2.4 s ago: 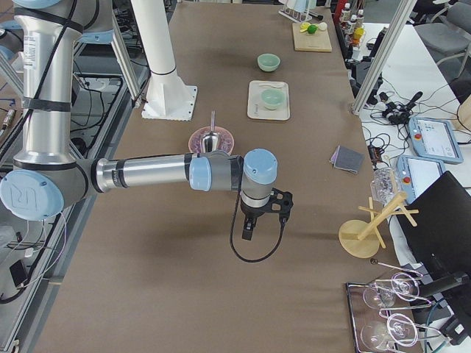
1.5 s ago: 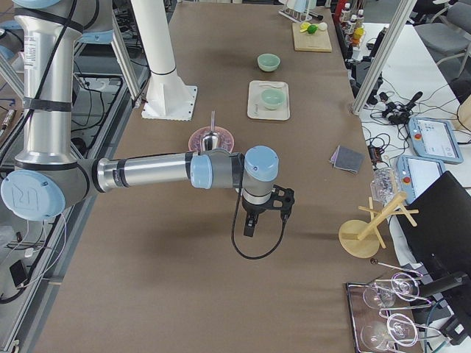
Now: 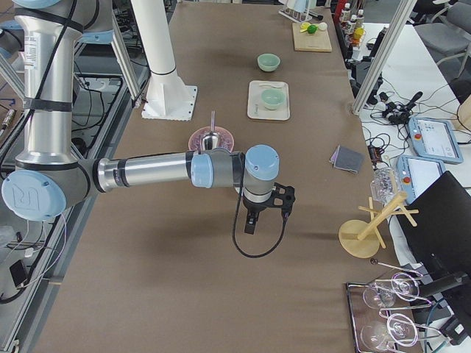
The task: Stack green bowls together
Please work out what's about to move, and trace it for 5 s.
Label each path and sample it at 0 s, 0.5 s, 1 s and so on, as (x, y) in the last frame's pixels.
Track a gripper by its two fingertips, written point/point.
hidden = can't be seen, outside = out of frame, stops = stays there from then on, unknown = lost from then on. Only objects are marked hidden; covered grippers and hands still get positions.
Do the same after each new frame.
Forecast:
robot's left gripper: outside/(264, 2) outside/(264, 2) outside/(264, 2) outside/(264, 2) outside/(264, 2) outside/(264, 2) outside/(269, 4) (275, 6)/(274, 12) (277, 28)/(277, 34) (272, 43)/(271, 50) (268, 52)/(267, 59)
robot's right gripper: (256, 205)/(251, 229) (256, 205)/(251, 229) (256, 205)/(251, 229) (256, 205)/(251, 229) (256, 204)/(251, 228) (256, 204)/(251, 228) (259, 201)/(255, 225) (262, 196)/(259, 220) (263, 192)/(261, 216) (263, 189)/(261, 212) (266, 185)/(264, 208)

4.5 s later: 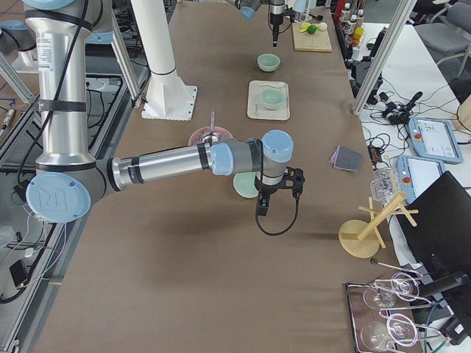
light green bowl: (269, 63) (269, 63) (269, 63) (269, 63) (274, 59) (279, 55) (283, 56) (284, 62) (285, 64) (284, 65) (282, 76)
robot's left gripper: (272, 42)/(272, 49) (268, 52)/(268, 59) (268, 56)/(267, 61) (266, 59)/(265, 61) (268, 51)/(268, 51) (275, 47)/(275, 48) (278, 51)/(278, 51) (278, 57)/(278, 57) (278, 60)/(278, 61) (278, 60)/(279, 61) (277, 70)/(277, 71)
robot's right gripper: (263, 189)/(261, 212) (266, 185)/(263, 208) (266, 185)/(264, 207) (266, 185)/(264, 207) (268, 182)/(266, 205) (272, 169)/(273, 188) (260, 174)/(262, 192) (251, 188)/(253, 206) (247, 189)/(249, 205) (247, 189)/(248, 192) (254, 171)/(254, 172)

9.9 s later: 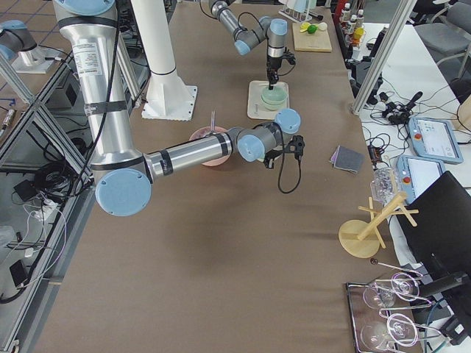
light green bowl: hidden hidden hidden hidden hidden hidden hidden (282, 100) (278, 97) (275, 93) (274, 93)
robot's left gripper: (268, 91)/(269, 91) (268, 91)/(268, 92) (268, 92)/(268, 92) (268, 92)/(268, 92) (268, 92)/(268, 92) (268, 88)/(271, 93) (270, 75)/(275, 81) (271, 54)/(275, 60) (271, 42)/(273, 48) stops
robot's right gripper: (265, 161)/(265, 162) (265, 161)/(265, 162) (265, 161)/(265, 162) (265, 161)/(265, 162) (265, 162)/(265, 163) (266, 160)/(266, 161) (277, 139)/(277, 140) (281, 106)/(281, 107) (277, 96)/(276, 97) (272, 98)/(272, 99) (271, 102)/(270, 103)

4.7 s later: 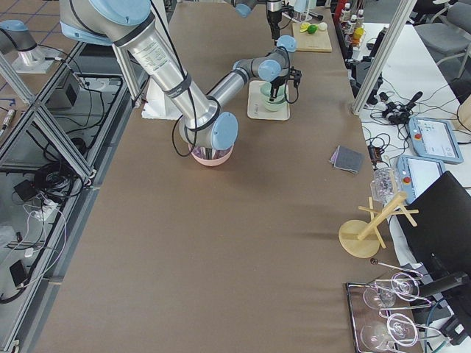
robot's left gripper: (271, 42)/(274, 48) (271, 42)/(274, 48) (271, 43)/(274, 49) (271, 43)/(274, 50) (271, 43)/(274, 50) (271, 44)/(274, 50) (271, 44)/(274, 50) (272, 44)/(274, 50) (272, 43)/(274, 49) (272, 33)/(275, 40) (272, 16)/(273, 23)
robot's right gripper: (271, 101)/(271, 101) (271, 103)/(271, 104) (273, 103)/(273, 103) (275, 106)/(275, 107) (274, 103)/(274, 104) (272, 103)/(272, 103) (272, 103)/(272, 104) (272, 102)/(272, 105) (278, 91)/(275, 104) (276, 105)/(274, 119) (276, 150)/(279, 167)

